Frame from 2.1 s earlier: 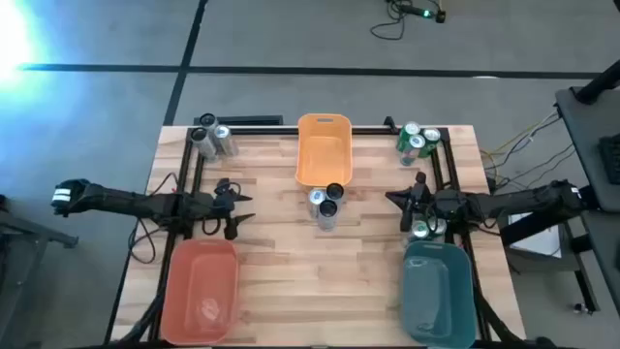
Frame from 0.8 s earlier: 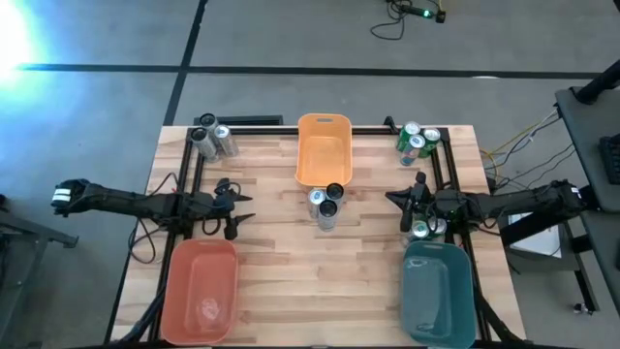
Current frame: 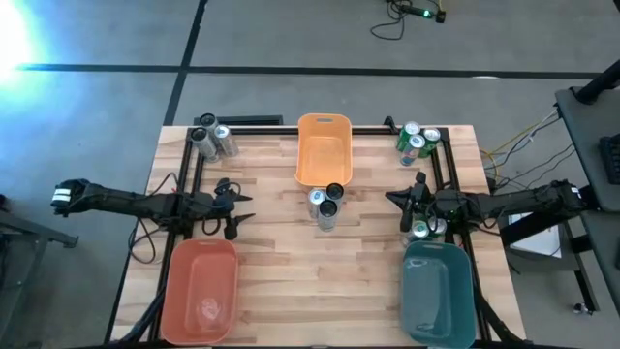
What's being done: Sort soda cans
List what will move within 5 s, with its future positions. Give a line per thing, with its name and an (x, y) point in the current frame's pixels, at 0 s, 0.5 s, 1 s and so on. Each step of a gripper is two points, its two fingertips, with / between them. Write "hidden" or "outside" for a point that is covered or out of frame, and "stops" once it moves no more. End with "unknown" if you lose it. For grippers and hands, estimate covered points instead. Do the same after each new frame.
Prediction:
left gripper: (253, 199)/(256, 214) (253, 199)/(256, 214) (253, 196)/(256, 211) (255, 184)/(257, 198) (250, 177)/(249, 188) (245, 168)/(249, 182) (232, 163)/(236, 176) (235, 168)/(240, 180) (235, 167)/(241, 180) (231, 175)/(236, 188) (213, 203)/(213, 215)
right gripper: (386, 193)/(386, 196) (387, 190)/(387, 193) (388, 174)/(388, 177) (361, 166)/(361, 170) (345, 172)/(345, 179) (338, 177)/(342, 185) (330, 185)/(335, 190) (329, 187)/(333, 191) (328, 189)/(332, 193) (333, 186)/(338, 192) (350, 172)/(355, 181)

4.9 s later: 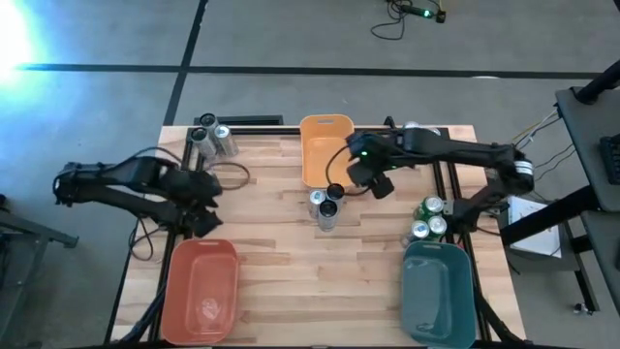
red plastic bin: (201, 291) (202, 289) (204, 288) (205, 286) (246, 205) (267, 166) stops
left gripper: (213, 201)/(213, 213) (213, 214)/(213, 223) (212, 227)/(213, 233) (212, 239)/(213, 242) (248, 165)/(249, 167) (268, 129)/(270, 130) (268, 127)/(270, 128) (262, 142)/(260, 150) (255, 169)/(252, 182) (254, 188)/(252, 199) (259, 195)/(256, 202)
right gripper: (350, 172)/(355, 180) (351, 173)/(355, 183) (352, 175)/(355, 186) (354, 176)/(355, 189) (356, 175)/(357, 189) (359, 176)/(360, 190) (356, 178)/(357, 191) (338, 183)/(342, 192) (330, 188)/(334, 194) (327, 196)/(331, 201) (324, 207)/(328, 211)

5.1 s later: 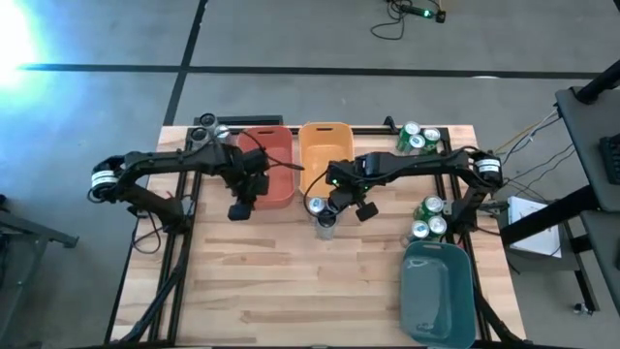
silver can with black top: (335, 210) (337, 217) (338, 222) stops
left gripper: (260, 197)/(257, 203) (257, 200)/(255, 206) (256, 201)/(253, 209) (259, 190)/(255, 203) (258, 166)/(256, 175) (247, 168)/(248, 175) (239, 168)/(243, 175) (244, 166)/(248, 173) (246, 163)/(249, 170) (255, 156)/(257, 163) (266, 170)/(266, 182)
right gripper: (324, 209)/(327, 213) (322, 218)/(326, 222) (322, 224)/(326, 228) (333, 209)/(339, 216) (361, 169)/(363, 178) (352, 163)/(354, 169) (345, 158)/(346, 163) (344, 160)/(345, 169) (351, 175)/(353, 184) (376, 211)/(379, 219) (401, 299)/(410, 304)

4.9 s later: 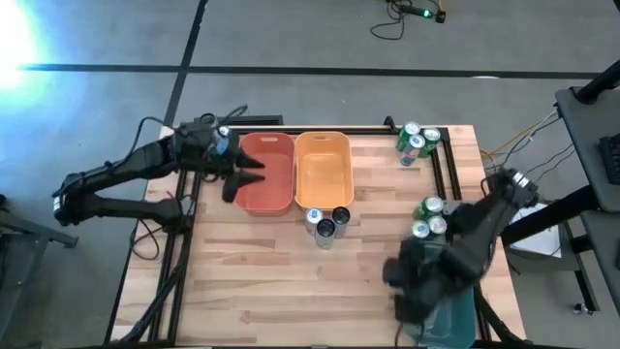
teal plastic bin: (438, 294) (438, 294) (439, 294) (412, 298) (395, 262) (384, 184) (387, 162) (395, 168) (390, 168) (386, 166) (381, 164)
left gripper: (265, 166)/(265, 177) (267, 188)/(266, 202) (265, 195)/(263, 207) (257, 197)/(256, 211) (251, 197)/(250, 211) (250, 194)/(249, 207) (250, 193)/(250, 206) (250, 193)/(250, 206) (250, 194)/(250, 206) (248, 197)/(249, 209) (247, 200)/(248, 211)
right gripper: (398, 289)/(407, 295) (411, 338)/(421, 342) (415, 341)/(420, 343) (396, 340)/(400, 342) (393, 292)/(397, 294) (386, 221)/(389, 224) (376, 198)/(379, 201) (369, 199)/(372, 202) (363, 196)/(365, 199) (358, 188)/(361, 191) (354, 180)/(357, 183)

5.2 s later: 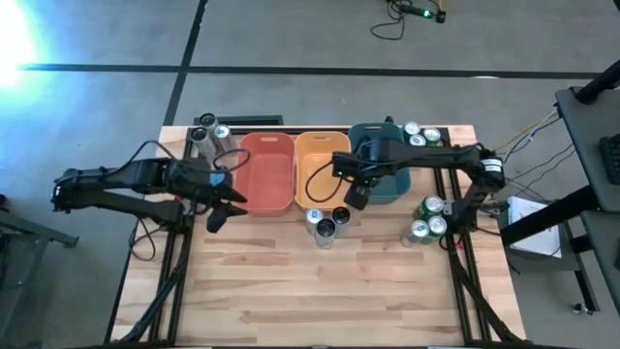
left gripper: (247, 201)/(248, 212) (251, 207)/(253, 217) (256, 209)/(257, 219) (262, 204)/(263, 215) (257, 201)/(259, 211) (257, 200)/(259, 211) (257, 200)/(260, 212) (255, 203)/(257, 217) stops
right gripper: (353, 177)/(356, 180) (348, 160)/(352, 165) (345, 162)/(349, 166) (343, 160)/(347, 165) (337, 160)/(341, 165) (333, 160)/(336, 166) (343, 167)/(347, 174) (358, 181)/(361, 190) (365, 193)/(369, 200) (365, 196)/(368, 201) (369, 202)/(372, 205)

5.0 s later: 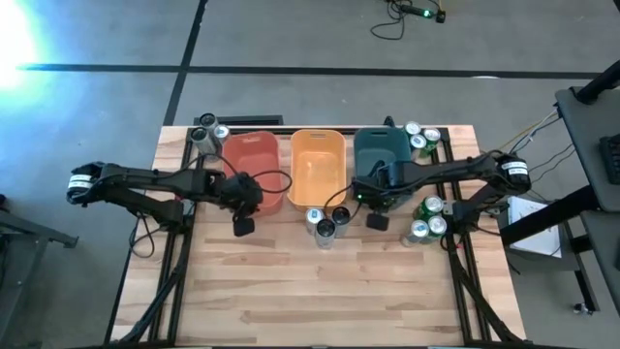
left gripper: (258, 207)/(258, 212) (252, 208)/(251, 214) (251, 209)/(250, 215) (251, 209)/(250, 215) (251, 209)/(250, 215) (252, 209)/(251, 215) (254, 208)/(253, 213) (254, 203)/(253, 209) (255, 200)/(254, 205) (244, 206)/(243, 213) (238, 207)/(235, 214)
right gripper: (369, 202)/(372, 205) (370, 205)/(373, 208) (372, 206)/(375, 209) (374, 207)/(377, 210) (376, 208)/(379, 211) (375, 208)/(378, 211) (372, 206)/(375, 210) (363, 203)/(367, 212) (349, 209)/(352, 221) (343, 211)/(346, 223) (343, 211)/(346, 223)

